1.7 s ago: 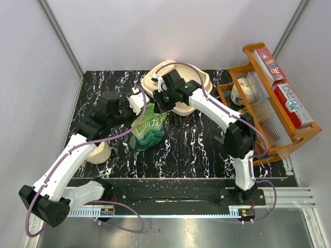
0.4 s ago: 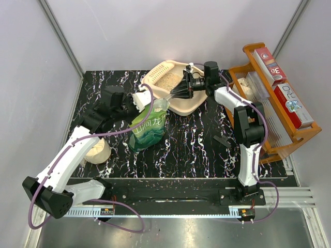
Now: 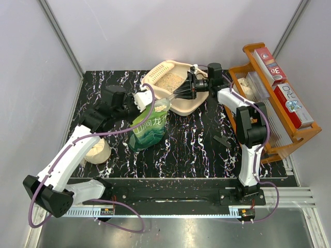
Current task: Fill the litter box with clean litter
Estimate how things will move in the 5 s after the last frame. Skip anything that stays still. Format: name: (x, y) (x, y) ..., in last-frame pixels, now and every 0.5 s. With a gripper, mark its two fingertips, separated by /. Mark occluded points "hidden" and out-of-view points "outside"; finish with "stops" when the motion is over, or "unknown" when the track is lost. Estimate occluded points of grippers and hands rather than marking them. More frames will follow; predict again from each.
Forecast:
clear plastic scoop: (167, 101) (168, 101) (168, 100) (173, 97) (177, 86) (181, 77) (187, 78) (194, 82) (193, 86) (179, 93) (165, 100)
robot's right gripper: (174, 94)/(175, 96) (176, 94)/(176, 96) (172, 94)/(173, 97) (183, 88)/(183, 90) (188, 81)/(188, 84) (191, 68)/(192, 70) (202, 74)/(204, 75) (194, 72)/(197, 71) (191, 76)/(194, 74) (178, 84)/(179, 82) (170, 93)/(171, 91)

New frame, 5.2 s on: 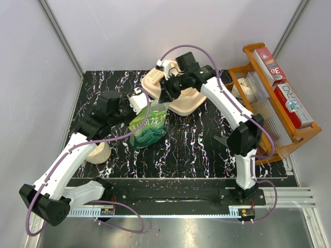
clear plastic scoop: (162, 104) (163, 106) hidden hidden hidden (162, 107) (164, 106) (166, 105) (167, 102) stops
green litter bag: (149, 126) (149, 126) (149, 127) (148, 128) (144, 131) stops
robot's right gripper: (160, 101)/(162, 99) (163, 104)/(165, 103) (157, 113)/(159, 112) (152, 115)/(154, 114) (151, 117)/(152, 117) (164, 101)/(165, 102) (171, 96)/(172, 99) (173, 96)/(174, 99) (175, 92)/(176, 94) (177, 93)/(177, 95) (179, 92)/(180, 94)

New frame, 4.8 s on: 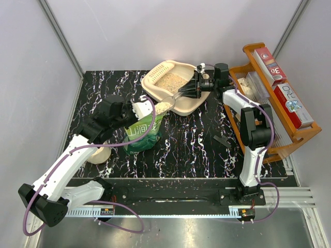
clear plastic scoop: (169, 102) (170, 101) (172, 98) (178, 88) (181, 83) (186, 76) (193, 77) (189, 79) (175, 89) (161, 100) (157, 107)
robot's right gripper: (179, 92)/(179, 94) (180, 91)/(180, 93) (184, 87)/(184, 90) (189, 80)/(189, 82) (193, 76)/(193, 78) (196, 67)/(197, 69) (197, 68)/(199, 69) (195, 70)/(198, 70) (180, 73)/(181, 71) (162, 96)/(162, 94) (157, 101)/(159, 100)

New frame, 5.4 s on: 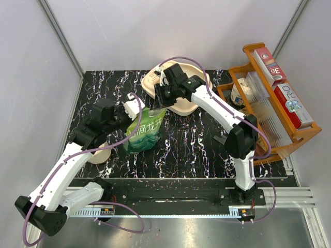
clear plastic scoop: (156, 111) (155, 115) (157, 110) (161, 105) (166, 98) (170, 92) (175, 83) (180, 80) (184, 78) (183, 81) (172, 92)
robot's right gripper: (155, 108)/(158, 108) (152, 117)/(155, 117) (157, 106)/(159, 108) (166, 96)/(167, 98) (174, 90)/(174, 92) (175, 91)/(176, 94) (187, 71)/(187, 73) (202, 60)/(204, 62) (197, 70)/(200, 70) (183, 70)/(185, 67) (170, 90)/(170, 88)

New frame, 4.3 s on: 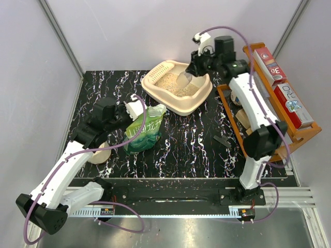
clear plastic scoop: (186, 78) (176, 88) (166, 99) (157, 108) (154, 113) (154, 116) (155, 113) (159, 109) (164, 105) (166, 104) (168, 104)
robot's right gripper: (187, 70)/(189, 69) (173, 85)/(174, 82) (158, 102)/(158, 100) (153, 103)/(155, 102) (154, 111)/(156, 109) (150, 118)/(153, 117) (154, 111)/(155, 112) (163, 103)/(164, 105) (171, 96)/(172, 98) (175, 94)/(175, 97) (179, 95)/(179, 97)

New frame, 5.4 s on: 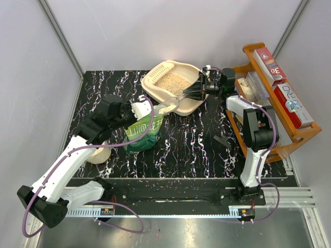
clear plastic scoop: (173, 102) (181, 78) (195, 76) (193, 76) (186, 81) (167, 96) (156, 107) (155, 110) (154, 115) (154, 110) (161, 107)
robot's right gripper: (184, 93)/(184, 95) (194, 70)/(193, 72) (204, 69)/(205, 71) (194, 70)/(197, 70) (187, 72)/(190, 70) (173, 87)/(174, 85) (155, 105)/(156, 103) (154, 109)/(157, 108) (149, 117)/(151, 117) (154, 108)/(155, 110) (169, 96)/(170, 99)

